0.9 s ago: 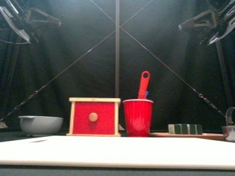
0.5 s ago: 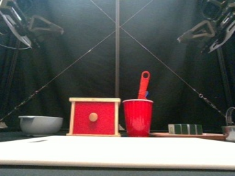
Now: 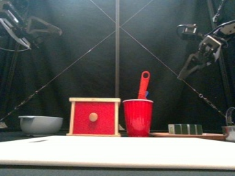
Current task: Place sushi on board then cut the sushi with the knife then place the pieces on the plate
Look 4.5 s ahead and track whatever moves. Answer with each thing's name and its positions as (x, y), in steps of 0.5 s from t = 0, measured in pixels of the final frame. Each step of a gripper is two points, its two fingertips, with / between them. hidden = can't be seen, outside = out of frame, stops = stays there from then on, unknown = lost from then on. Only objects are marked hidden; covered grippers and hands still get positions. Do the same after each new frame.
green and white toy sushi roll: (185, 129) (185, 129) (185, 129) (185, 129) (186, 129) (187, 125) (186, 107) (182, 93) (168, 91) (149, 103)
robot's left gripper: (60, 31)/(59, 31) (60, 35)/(59, 35) (60, 38)/(60, 38) (59, 40)/(59, 40) (59, 42)/(59, 41) stops
robot's right gripper: (180, 73)/(180, 73) (181, 88)/(178, 88) (185, 108)/(180, 105) (187, 121)/(181, 119) (186, 128)/(181, 126) (188, 124)/(183, 124) (187, 100)/(182, 103) (186, 83)/(179, 90) (177, 81)/(165, 88) (159, 95)/(145, 96)

